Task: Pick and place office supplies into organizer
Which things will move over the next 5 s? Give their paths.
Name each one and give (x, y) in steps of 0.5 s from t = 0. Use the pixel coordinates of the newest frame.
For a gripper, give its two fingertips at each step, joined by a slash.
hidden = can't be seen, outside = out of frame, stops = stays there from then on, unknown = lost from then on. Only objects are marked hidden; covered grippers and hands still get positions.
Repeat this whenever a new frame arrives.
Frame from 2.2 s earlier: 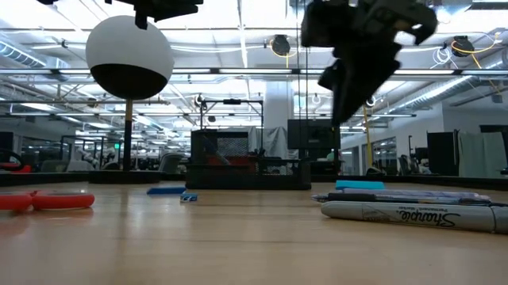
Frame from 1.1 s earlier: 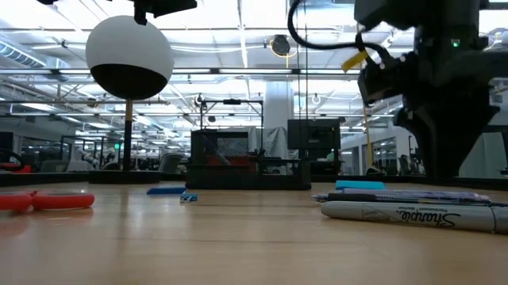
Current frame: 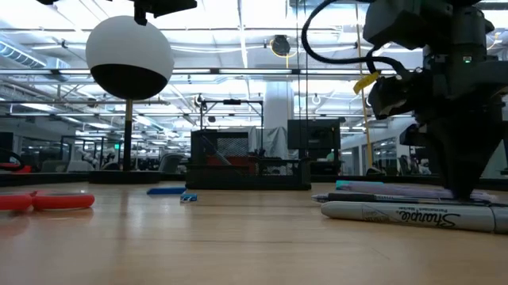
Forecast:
lavender pen: (418, 192) (392, 194) stops
robot's right gripper: (457, 183)/(455, 183) (406, 121)/(406, 121) (406, 143)/(405, 144) (367, 107)/(366, 109) (378, 123)/(378, 123) (387, 161)/(387, 161) (376, 150)/(376, 150) (363, 151)/(363, 151) (385, 164)/(384, 164) (392, 164)/(384, 167) (405, 189)/(396, 189)

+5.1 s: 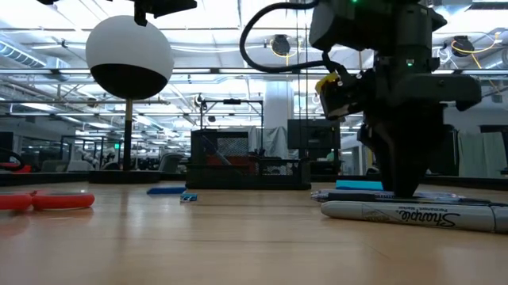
lavender pen: (389, 195) (379, 191) (379, 191) (343, 129) (302, 83) (261, 37) (251, 7) (250, 3) stops
robot's left gripper: (197, 3)/outside (197, 3)/outside (197, 3)/outside (197, 4)/outside outside outside outside outside outside outside outside
robot's right gripper: (403, 190)/(395, 190) (401, 192)/(399, 192) (396, 185)/(395, 185) (353, 122)/(352, 123) (279, 52)/(279, 53) (265, 43)/(265, 44) (253, 9)/(253, 10) stops

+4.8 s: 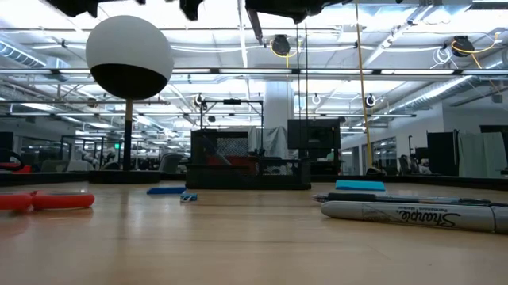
robot's right gripper: (252, 6)/(252, 7) (252, 7)/(252, 8) (252, 7)/(252, 8) (252, 8)/(252, 9) (255, 16)/(255, 20) outside outside outside outside outside outside

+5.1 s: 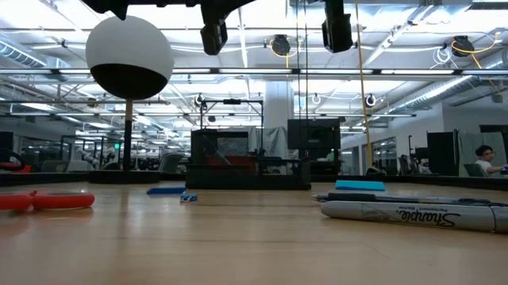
lavender pen: hidden hidden hidden hidden (242, 73) (239, 100) (236, 128) (232, 140) (229, 148) (226, 155) (226, 155)
robot's left gripper: outside outside outside outside (192, 20)/(195, 7) (190, 20)/(193, 8) (190, 20)/(193, 7) (190, 19)/(193, 6) stops
robot's right gripper: outside outside outside (246, 28)/(246, 28) (246, 51)/(246, 51) (247, 77)/(247, 77) (237, 108)/(237, 108) (234, 108)/(236, 111) (238, 96)/(241, 99) (272, 60)/(269, 66) (294, 24)/(286, 34)

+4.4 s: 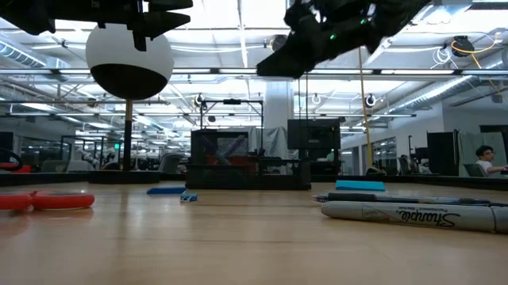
robot's right gripper: (262, 65)/(262, 71) (291, 29)/(284, 38) (307, 35)/(297, 46) (311, 74)/(308, 82) (366, 122)/(363, 128) (405, 132)/(398, 136) (426, 161)/(416, 162) (413, 170)/(405, 171) (405, 199)/(397, 197) (408, 202)/(406, 201) (403, 193)/(402, 193)

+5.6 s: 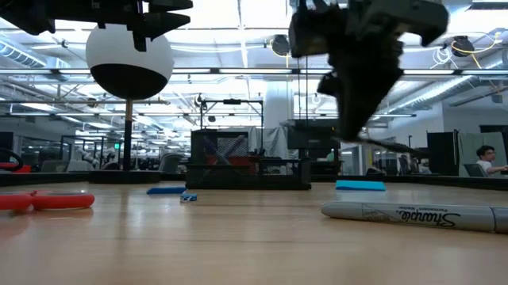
black pen: (356, 140) (274, 107) (241, 75) (232, 67) (244, 50) (264, 15) (266, 11) (267, 8) (264, 6) stops
robot's left gripper: (191, 18)/(193, 4) (191, 18)/(193, 4) (191, 18)/(193, 4) (194, 14)/outside (190, 13)/outside (209, 12)/outside outside outside outside outside outside
robot's right gripper: (348, 131)/(347, 131) (272, 103)/(272, 104) (243, 70)/(243, 71) (239, 67)/(238, 68) (240, 61)/(240, 62) (264, 5)/(263, 6) outside/(267, 1) outside (264, 5)/(263, 7) outside outside/(261, 0)

